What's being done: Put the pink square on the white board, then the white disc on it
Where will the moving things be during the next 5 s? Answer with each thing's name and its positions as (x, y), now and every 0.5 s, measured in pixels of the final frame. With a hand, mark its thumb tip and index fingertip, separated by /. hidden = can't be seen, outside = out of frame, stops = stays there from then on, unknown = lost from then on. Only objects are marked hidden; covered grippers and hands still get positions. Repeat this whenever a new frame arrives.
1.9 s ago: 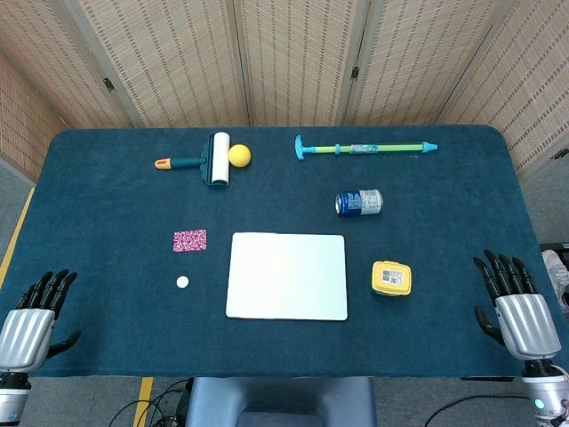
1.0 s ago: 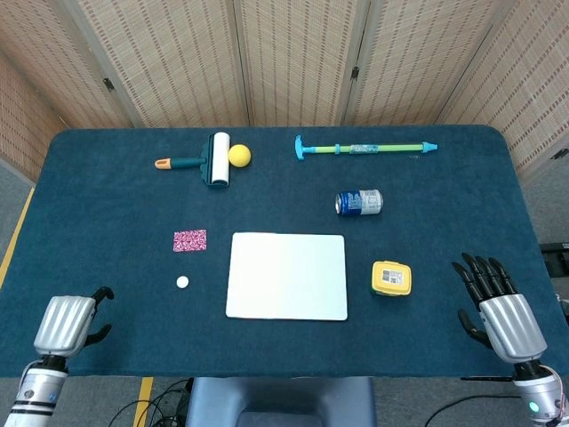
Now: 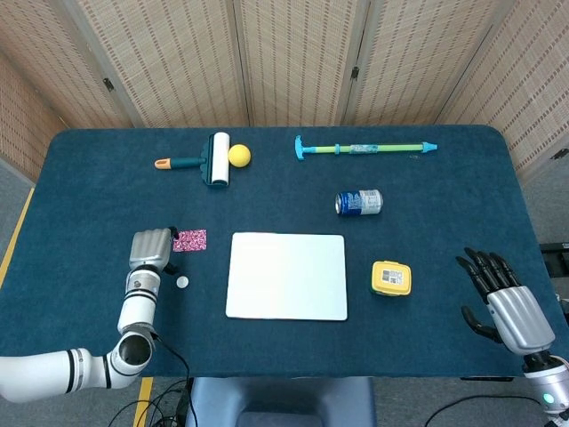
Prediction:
pink patterned card: (190, 240) (190, 240) (190, 240) (190, 240) (190, 240) (190, 241) (191, 242) (201, 246) (229, 258) (263, 269) (288, 271)
left robot hand: (178, 269)/(178, 237) (188, 259)/(188, 233) (193, 255)/(193, 232) (195, 254)/(193, 232) (193, 252)/(191, 232) (192, 251)/(191, 234) (191, 252)/(191, 235) (200, 256)/(201, 238) (228, 269)/(229, 246) (264, 280)/(267, 253) (287, 282)/(290, 253)
right robot hand: (464, 307)/(457, 257) (470, 308)/(464, 257) (473, 307)/(469, 256) (476, 306)/(471, 255) (477, 306)/(473, 254) (478, 305)/(474, 254) (476, 305)/(472, 254) (479, 308)/(475, 257) (489, 313)/(487, 259) (501, 315)/(500, 260) (502, 316)/(501, 260)

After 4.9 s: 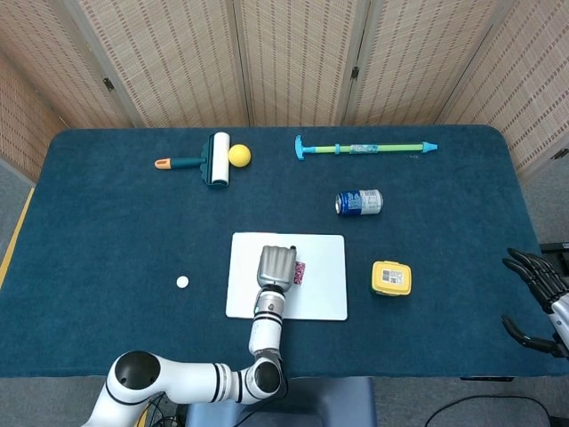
white disc: (182, 282) (182, 282) hidden (182, 282) (182, 282) (182, 282) (182, 282) (183, 282) (185, 282) (193, 282) (224, 284)
left robot hand: (291, 282)/(294, 254) (271, 281)/(274, 246) (225, 293)/(225, 262) (194, 291)/(195, 268) (183, 289)/(184, 269) (183, 289)/(183, 271) (184, 290)/(182, 274) (182, 288)/(181, 275) (185, 288)/(184, 275) (192, 288)/(191, 275) (224, 291)/(223, 276)
right robot hand: (504, 316)/(503, 260) (494, 317)/(491, 263) (478, 328)/(469, 276) (468, 330)/(458, 280) (462, 326)/(451, 277) (461, 325)/(449, 277) (461, 324)/(449, 276) (461, 322)/(449, 273) (461, 320)/(450, 271) (461, 320)/(450, 271) (482, 315)/(478, 263)

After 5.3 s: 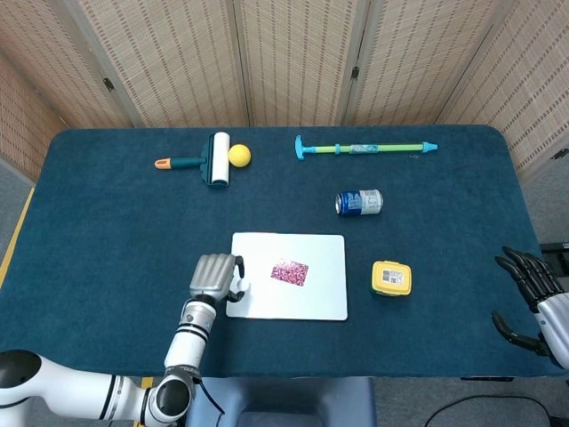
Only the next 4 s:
white disc: (243, 285) (270, 282) (292, 277) (297, 274) (294, 270) stops
left robot hand: (243, 293)/(242, 277) (269, 289)/(269, 274) (290, 284)/(293, 269) (295, 281)/(298, 266) (291, 278)/(294, 262) (288, 286)/(296, 262) (238, 306)/(249, 269) (138, 329)/(141, 278) (56, 341)/(39, 289)
right robot hand: (494, 312)/(495, 258) (536, 309)/(544, 253) (550, 302)/(564, 249) (546, 301)/(560, 247) (544, 301)/(557, 246) (536, 302)/(549, 247) (514, 312)/(522, 256) (486, 322)/(487, 270) (468, 323)/(463, 274)

